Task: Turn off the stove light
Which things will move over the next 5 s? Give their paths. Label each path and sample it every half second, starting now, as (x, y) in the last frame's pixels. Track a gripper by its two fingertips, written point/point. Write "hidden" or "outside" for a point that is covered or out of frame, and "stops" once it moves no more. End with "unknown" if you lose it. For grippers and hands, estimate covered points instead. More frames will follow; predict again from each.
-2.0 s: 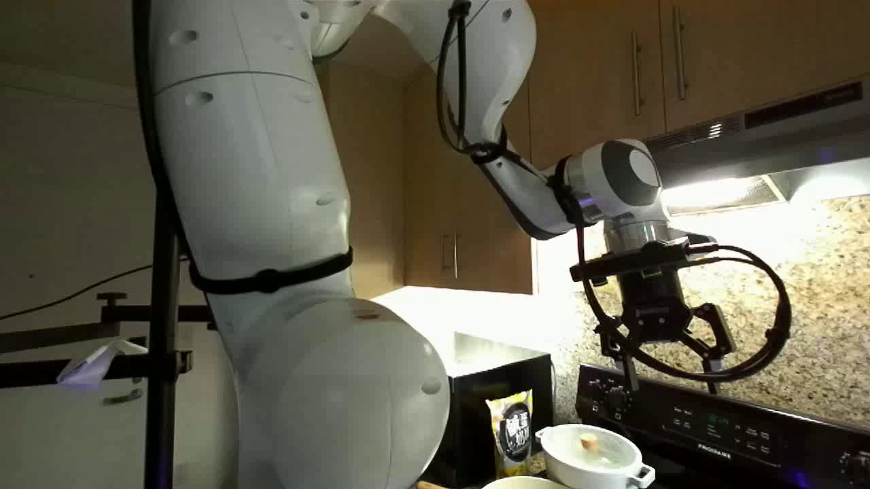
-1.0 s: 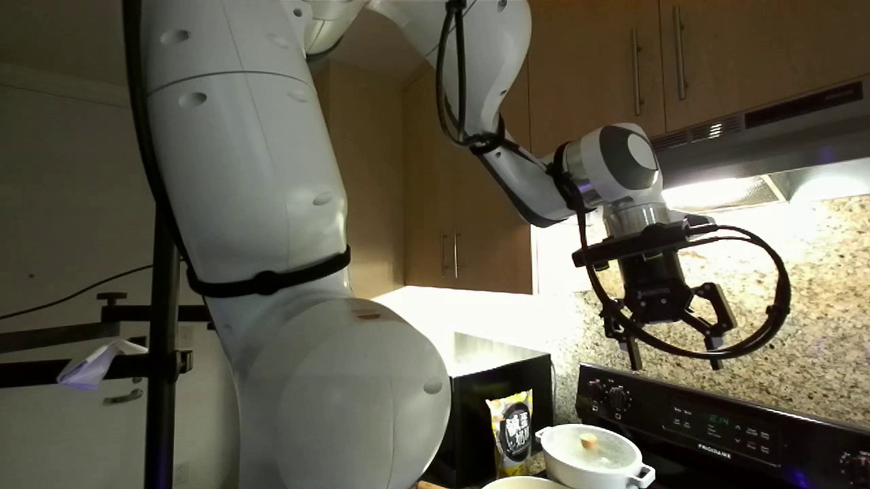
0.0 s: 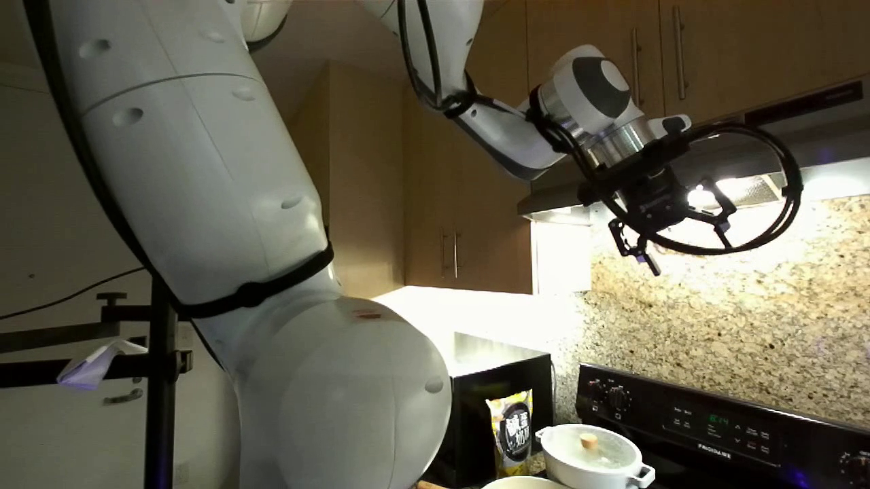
gripper: (728, 250)/(662, 273) (741, 193)/(676, 226) (727, 138)/(671, 177) (712, 115)/(661, 155) (714, 117)/(664, 154) (722, 116)/(667, 145) (736, 106)/(679, 134) (744, 98)/(688, 126) (742, 98)/(687, 127) (748, 101)/(691, 127) (755, 112)/(696, 134)

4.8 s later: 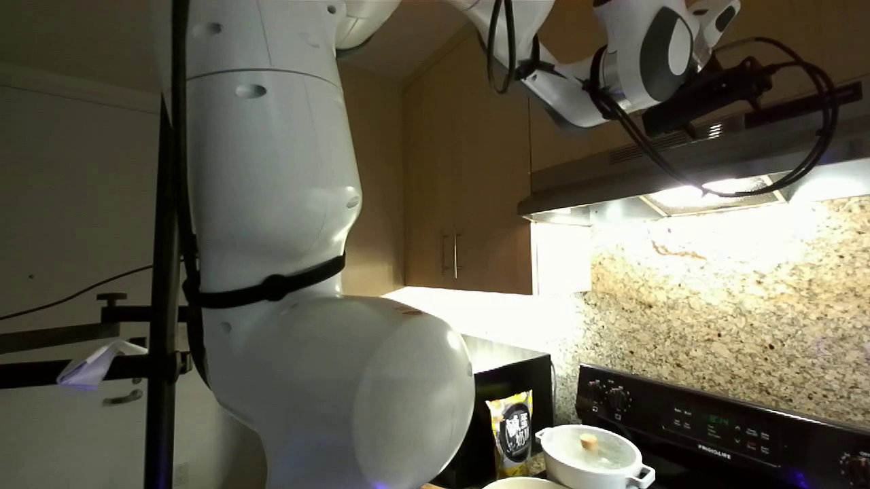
gripper: (755, 109)/(697, 133) (768, 108)/(707, 130) (779, 111)/(717, 132) (791, 109)/(727, 130) (795, 115)/(732, 134) (800, 115)/(736, 134) (805, 108)/(741, 129) (812, 97)/(748, 119) (822, 92)/(756, 117) (834, 90)/(764, 116) (860, 99)/(785, 125)

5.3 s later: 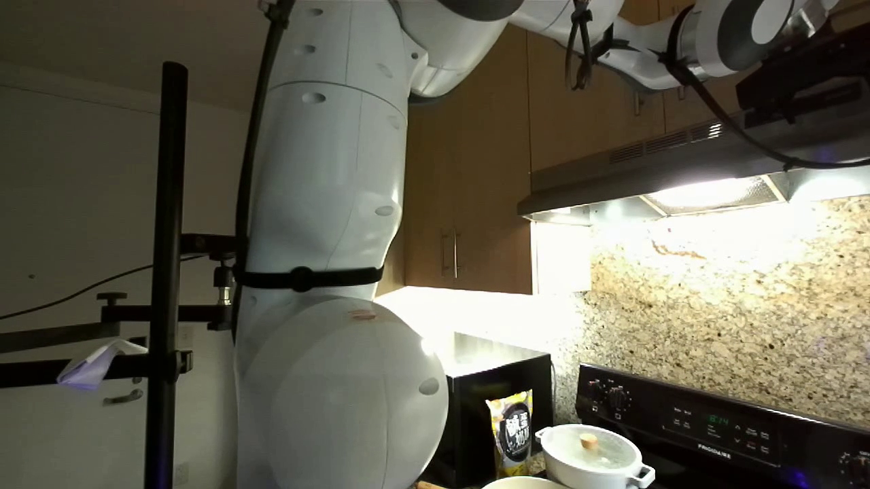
gripper: outside/(796, 119) outside/(799, 111) outside/(799, 112) outside/(803, 108) outside/(805, 112) outside/(854, 98) outside/(847, 104) (844, 77)/(772, 106) (789, 86)/(720, 111) (746, 117)/(676, 139) (682, 171)/(617, 184)

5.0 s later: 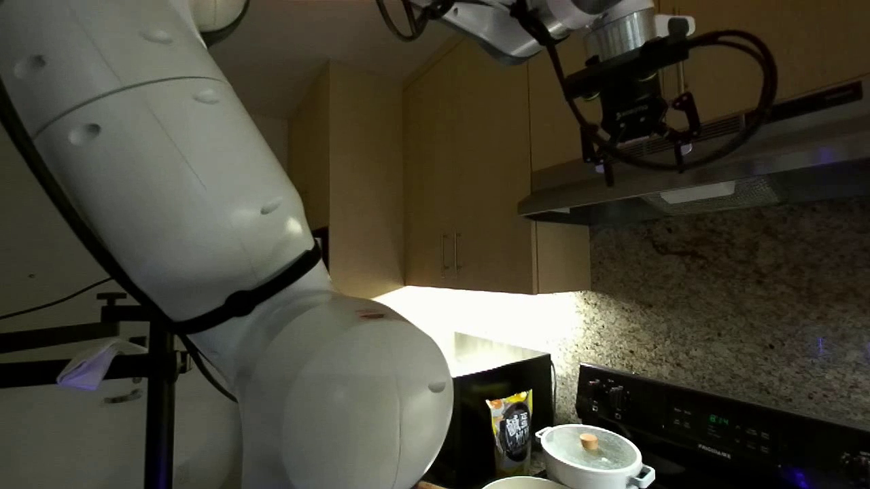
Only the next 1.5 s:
gripper: (682, 171)/(617, 184) (664, 216)/(600, 227) (660, 280)/(595, 282) (656, 305)/(592, 302)

